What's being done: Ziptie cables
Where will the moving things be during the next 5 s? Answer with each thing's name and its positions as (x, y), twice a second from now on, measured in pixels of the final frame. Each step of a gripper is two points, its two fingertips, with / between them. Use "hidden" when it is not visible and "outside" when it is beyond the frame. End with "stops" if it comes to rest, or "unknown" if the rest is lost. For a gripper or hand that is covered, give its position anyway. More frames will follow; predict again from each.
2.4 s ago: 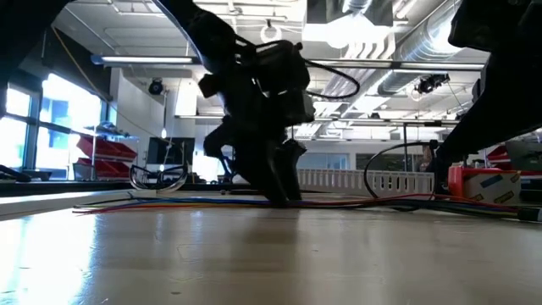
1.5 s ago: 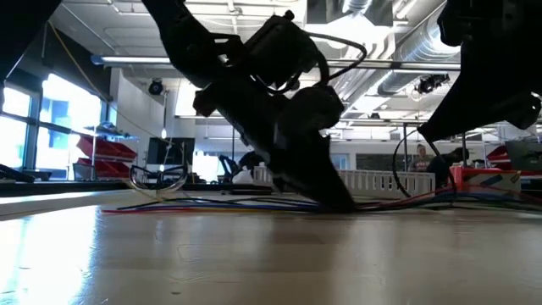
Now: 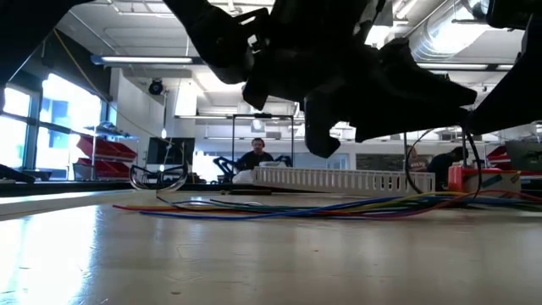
black zip tie: (443, 163) (445, 163) (445, 168) (432, 168) (432, 162) (426, 167) (424, 169) (421, 171) (436, 186) (443, 155) (457, 158)
robot's left gripper: (480, 97)/(472, 112) (479, 105)/(474, 113) (478, 125)/(477, 126) (464, 140)/(463, 140) (462, 133)/(462, 133) (456, 141)/(456, 141) (456, 141)/(456, 141) (455, 145)/(455, 145) (446, 138)/(446, 138) (501, 93)/(493, 102) (514, 100)/(509, 108)
robot's right gripper: (471, 130)/(471, 130) (472, 127)/(472, 127) (475, 128)/(475, 128) outside/(538, 178) (498, 184)/(487, 183) (473, 139)/(462, 139) (469, 149)/(459, 148) (459, 152)/(458, 152) (518, 178)/(518, 178) (491, 122)/(491, 122) (501, 111)/(501, 111)

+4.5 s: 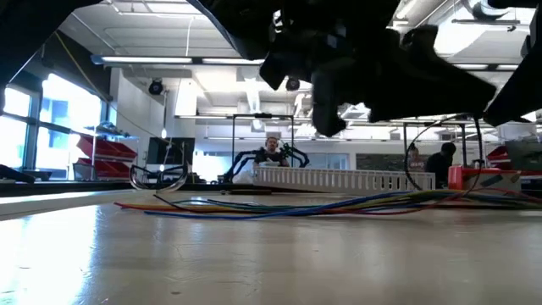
black zip tie: (443, 155) (457, 158) (458, 161) (453, 160) (444, 164) (440, 165) (434, 166) (429, 167) stops
robot's left gripper: (501, 93)/(493, 102) (514, 100)/(509, 108) (504, 115)/(504, 115) (495, 121)/(495, 121) (493, 123)/(493, 123) (490, 130)/(490, 131) (488, 132)/(488, 132) (472, 141)/(472, 141) (475, 139)/(475, 139) (475, 140)/(475, 140) (467, 146)/(467, 146)
robot's right gripper: (491, 122)/(491, 122) (501, 111)/(501, 111) (514, 114)/(513, 114) outside (528, 150)/(510, 149) (519, 142)/(504, 144) (506, 148)/(505, 148) outside (532, 167)/(516, 163) (482, 168)/(480, 168) outside

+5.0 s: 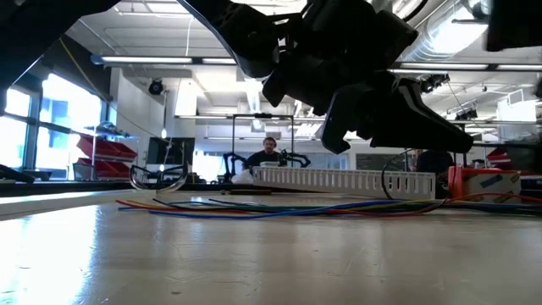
black zip tie: (429, 169) (428, 169) (429, 168) (430, 169) (429, 171) (428, 172) (429, 172) (435, 171) (443, 170) stops
robot's right gripper: outside outside (506, 159)/(486, 151) (475, 165)/(470, 161) outside outside (466, 164)/(462, 158) (483, 172)/(482, 171) outside outside outside/(540, 117)

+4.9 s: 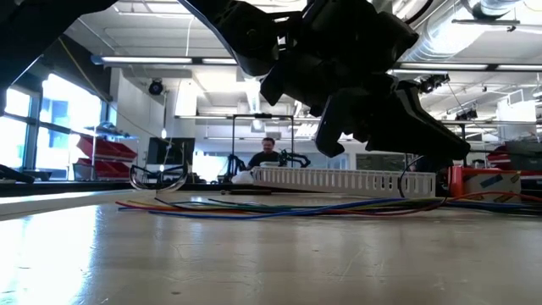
black zip tie: (445, 170) (447, 171) (449, 171) (451, 171) (452, 170) stops
robot's right gripper: outside (491, 152)/(479, 143) (483, 158)/(478, 154) (515, 171)/(515, 171) outside outside outside (516, 142)/(506, 128) (480, 161)/(479, 153) (487, 164)/(487, 164) (496, 171)/(496, 171)

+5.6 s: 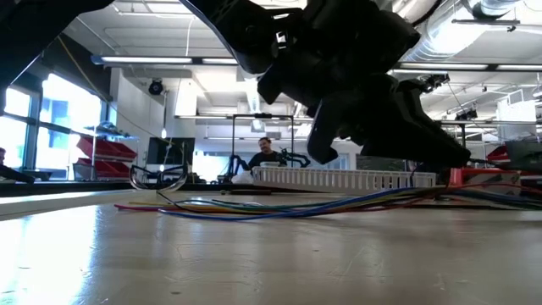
black zip tie: (454, 173) (454, 191) (460, 190) (462, 189) (462, 188) (462, 188) (462, 188) (463, 187) (462, 181) stops
robot's left gripper: (463, 162)/(462, 163) (455, 166)/(442, 177) (475, 183)/(470, 191) (470, 187)/(470, 188) (471, 186)/(471, 186) (471, 186)/(471, 187) (471, 187)/(471, 187) (470, 188)/(470, 188) (464, 178)/(464, 179) stops
robot's right gripper: outside outside outside outside outside (499, 186)/(494, 176) (493, 199)/(492, 195) (489, 194)/(489, 194) outside outside (477, 204)/(469, 185)

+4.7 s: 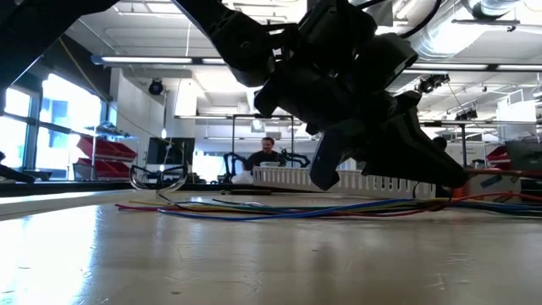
black zip tie: (461, 181) (462, 182) (462, 184) (463, 181) (461, 179) (459, 179) (460, 179) (460, 182) (461, 191) (467, 200) (468, 198)
robot's left gripper: (464, 180)/(464, 180) (464, 181)/(464, 181) (464, 182)/(463, 182) (464, 181)/(464, 181) (457, 180)/(456, 180) (458, 180)/(458, 181) (459, 181)/(459, 181) (459, 183)/(459, 183) (456, 186)/(452, 192) (475, 195)/(473, 200) (475, 196)/(475, 196)
robot's right gripper: outside (473, 198)/(469, 186) (480, 187)/(480, 186) outside outside outside (525, 157)/(504, 144) (474, 193)/(471, 185) (481, 196)/(481, 196) (487, 200)/(487, 200) (490, 203)/(490, 203)

